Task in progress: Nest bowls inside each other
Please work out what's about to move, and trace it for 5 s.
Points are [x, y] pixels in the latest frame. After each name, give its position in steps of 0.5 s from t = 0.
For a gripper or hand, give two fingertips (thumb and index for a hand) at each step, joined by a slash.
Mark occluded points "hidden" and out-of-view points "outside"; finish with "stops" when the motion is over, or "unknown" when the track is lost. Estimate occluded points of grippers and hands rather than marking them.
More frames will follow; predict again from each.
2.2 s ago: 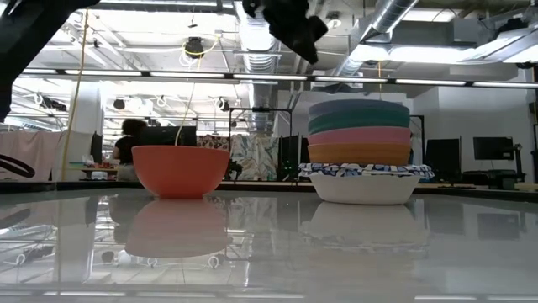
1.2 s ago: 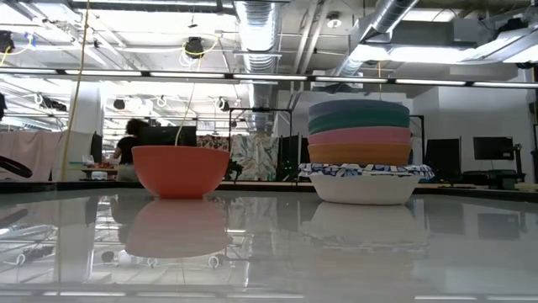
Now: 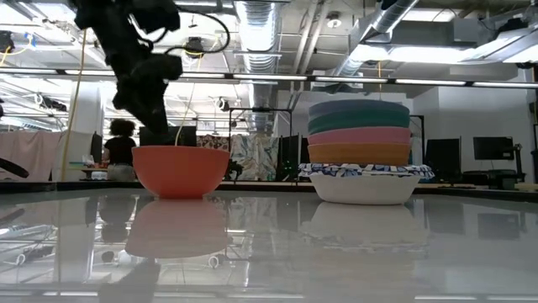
red bowl: [181, 171] [195, 157] [209, 143] [259, 67] [303, 44] [327, 66] [343, 89] [353, 107] [352, 116] stops
robot's left gripper: [163, 133]/[167, 130] [156, 170]/[160, 169] [176, 168]/[177, 168] [253, 65]/[253, 65] [279, 62]/[279, 62] [310, 80]/[310, 80] [318, 109]/[318, 109] [329, 100]/[338, 94] [316, 90]/[328, 78] [278, 34]/[285, 17] outside
robot's right gripper: [378, 2]/[383, 10] [378, 3]/[382, 10] [377, 3]/[382, 10] [378, 10]/[385, 15] [381, 17]/[388, 21] [382, 17]/[388, 22] [382, 17]/[388, 22] [384, 18]/[390, 22] [384, 17]/[390, 22] [366, 5]/[370, 13] [310, 41]/[315, 46]

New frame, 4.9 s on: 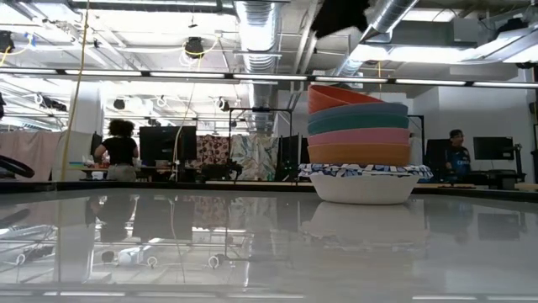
cream bowl: hidden hidden hidden hidden hidden hidden hidden hidden hidden [306, 35] [328, 58]
robot's left gripper: outside outside outside outside outside outside outside [53, 172]/[53, 172] [229, 82]/[229, 82] [283, 64]/[283, 64] [320, 100]/[320, 100]
robot's right gripper: [315, 27]/[319, 33] [313, 83]/[320, 86] [319, 97]/[325, 99] [322, 30]/[328, 37] [329, 26]/[334, 33] [327, 27]/[333, 34] [327, 22]/[332, 30] [347, 6]/[353, 13] [371, 24]/[379, 30] [373, 25]/[381, 31] [376, 27]/[383, 33]

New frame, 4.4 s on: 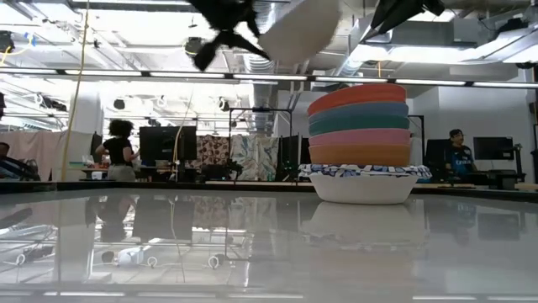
cream bowl: [302, 30] [324, 54] [346, 77] [352, 84] [354, 101] [355, 100] [355, 88] [356, 85] [361, 96] [362, 104] [360, 105]
robot's left gripper: [273, 57]/[273, 57] [317, 95]/[317, 95] [318, 102]/[318, 102] [316, 104]/[316, 104] [318, 102]/[325, 97] [313, 107]/[334, 91] [316, 105]/[328, 97] [322, 102]/[322, 102] [321, 102]/[327, 97] [319, 104]/[335, 89] [306, 112]/[322, 101]
robot's right gripper: [373, 25]/[381, 31] [376, 28]/[383, 33] [373, 39]/[379, 45] [372, 55]/[377, 61] [381, 70]/[387, 74] [382, 70]/[389, 74] [374, 56]/[381, 62] [365, 48]/[371, 54] [363, 50]/[368, 56] [364, 77]/[370, 82] [365, 83]/[371, 87]

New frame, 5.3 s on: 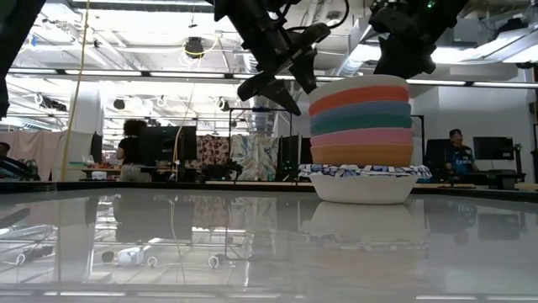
robot's left gripper: [302, 114]/[318, 104] [312, 80]/[327, 68] [305, 16]/outside outside outside outside [202, 28]/[205, 5] [164, 7]/outside [158, 37]/[158, 17] [144, 49]/[141, 28] [135, 57]/[131, 36]
robot's right gripper: [369, 86]/[375, 90] [368, 85]/[374, 89] [361, 42]/[367, 50] outside outside [432, 48]/[436, 58] [439, 124]/[447, 129] [409, 42]/[410, 54] outside outside [452, 6]/[448, 21]

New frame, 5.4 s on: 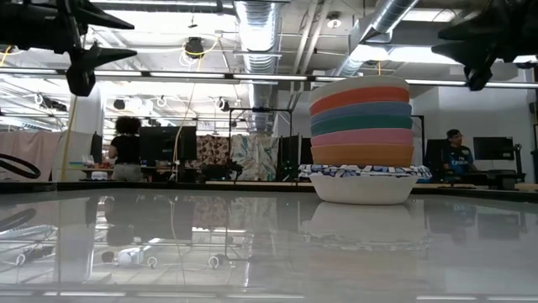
robot's left gripper: [137, 49]/[134, 27] [135, 61]/[133, 40] [127, 40]/[113, 21] [102, 117]/[87, 108] [85, 149]/[72, 145] stops
robot's right gripper: [437, 36]/[431, 50] [443, 62]/[436, 72] [437, 84]/[436, 84] stops

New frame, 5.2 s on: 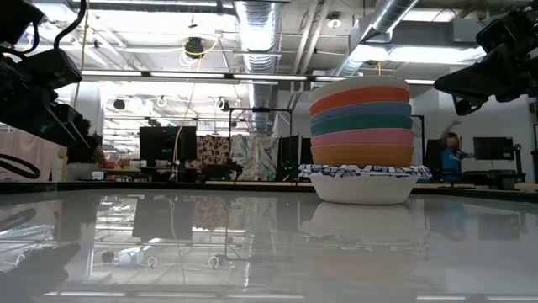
orange bowl: [361, 168] [361, 168] [361, 168] [359, 168] [332, 136] [274, 54] [167, 13] [88, 37] [172, 147] [140, 162] [120, 171]
white paper bowls with blue patterned rims: [365, 183] [365, 183] [365, 183] [362, 183] [341, 182] [302, 179] [286, 178] [286, 178] [285, 176] [283, 173] [282, 172]
hand on the left: outside outside outside [273, 47]/[261, 62] [287, 71]/[285, 113] [217, 20]/[234, 70] outside outside outside outside outside
hand on the right: outside outside outside [443, 71]/[450, 103] [384, 77]/[387, 119] [341, 22]/[338, 53] [225, 0]/[226, 18] [123, 27]/[132, 40] [241, 118]/[247, 150] [318, 140]/[314, 170] [365, 153]/[355, 183]

